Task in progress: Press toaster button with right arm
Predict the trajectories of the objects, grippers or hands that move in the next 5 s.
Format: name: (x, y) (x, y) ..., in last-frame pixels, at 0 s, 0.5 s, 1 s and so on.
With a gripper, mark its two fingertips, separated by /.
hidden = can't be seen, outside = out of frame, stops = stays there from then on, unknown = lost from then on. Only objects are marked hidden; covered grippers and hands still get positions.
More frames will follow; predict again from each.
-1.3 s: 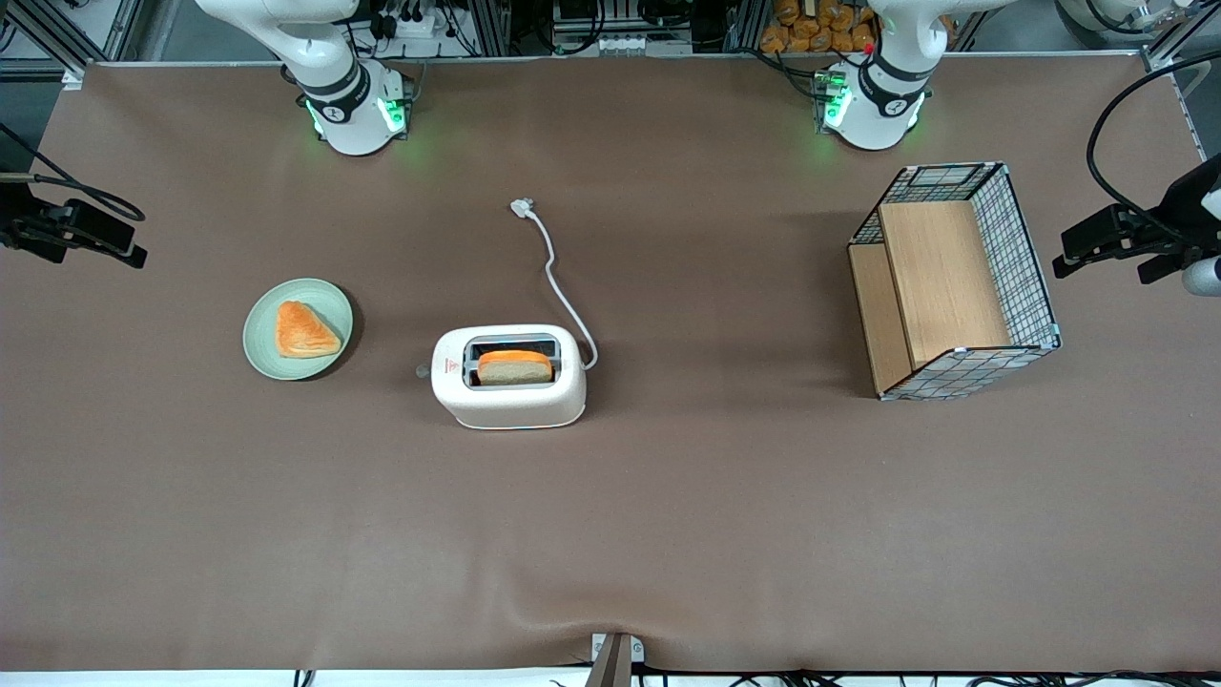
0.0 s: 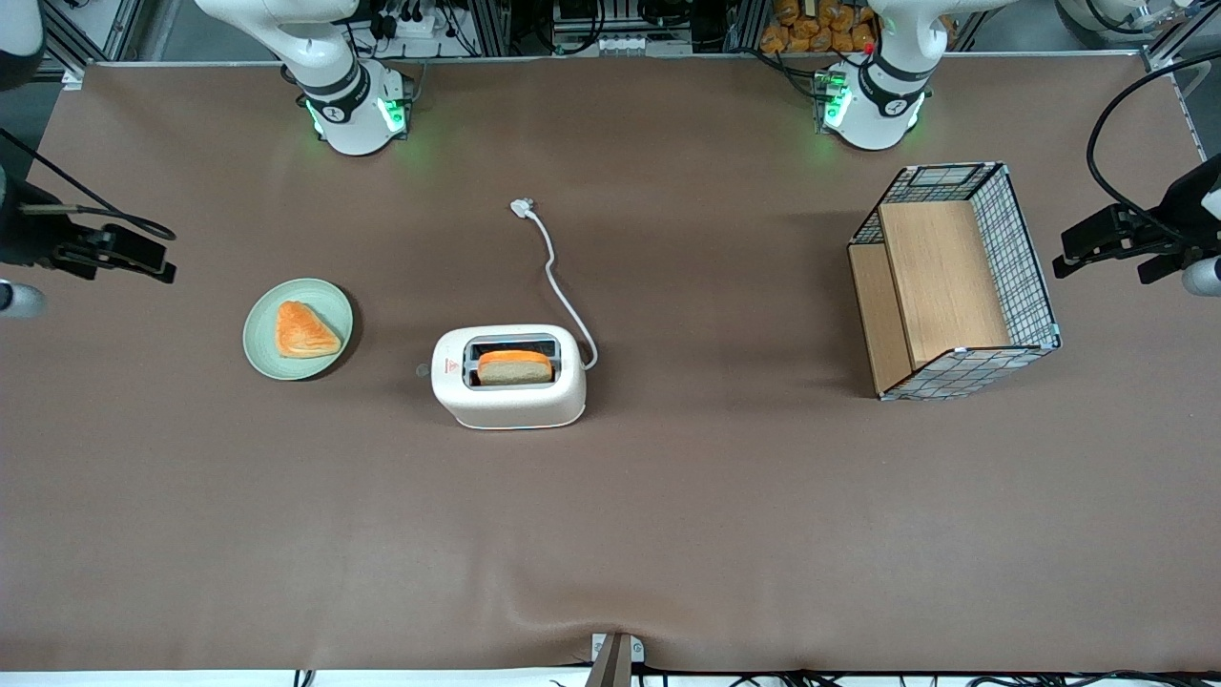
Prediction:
gripper: (99, 273)/(170, 275) (130, 283)/(200, 283) (157, 291)/(225, 290) (237, 301)/(293, 297) (294, 307)/(339, 304) (365, 330)/(373, 330) (394, 356)/(395, 356) (407, 370)/(408, 370) (423, 373)/(424, 373) stops

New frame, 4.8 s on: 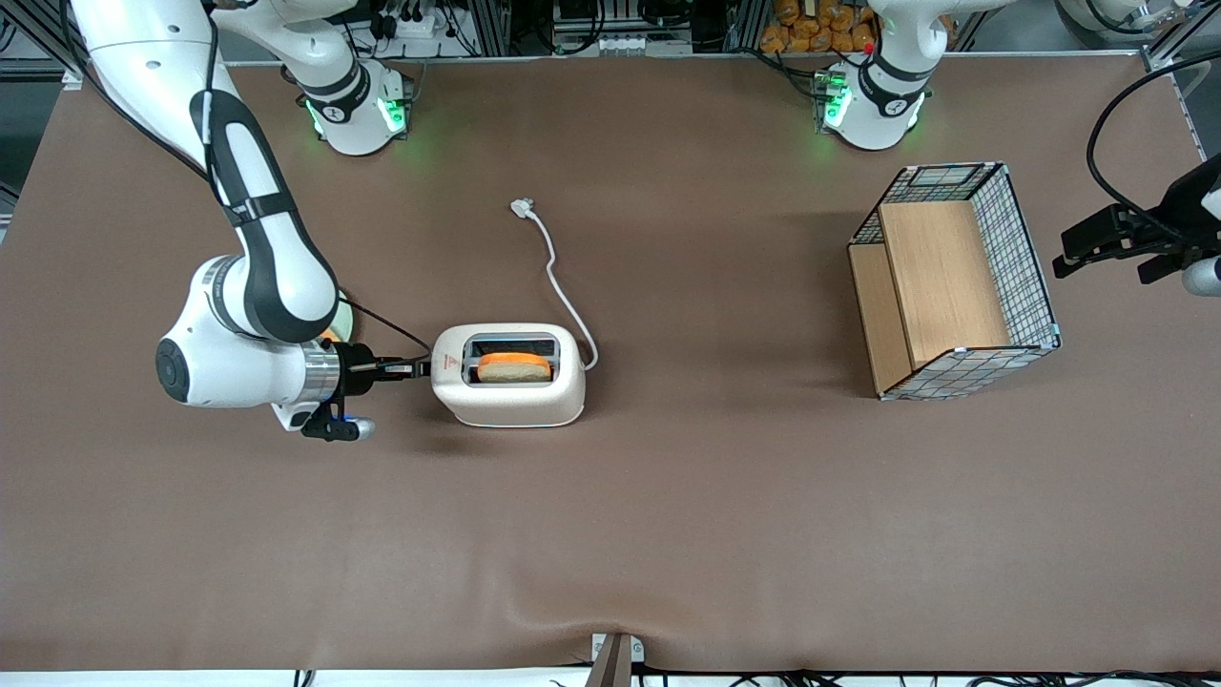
gripper: (430, 368)/(430, 368) (429, 367)/(429, 367) (426, 368)/(427, 368) (429, 372)/(430, 372) (429, 373)/(430, 373) (429, 374)/(429, 374) (417, 370)/(420, 370) (348, 374)/(380, 373) (217, 350)/(279, 342) (66, 269)/(141, 265) (31, 233)/(108, 233)

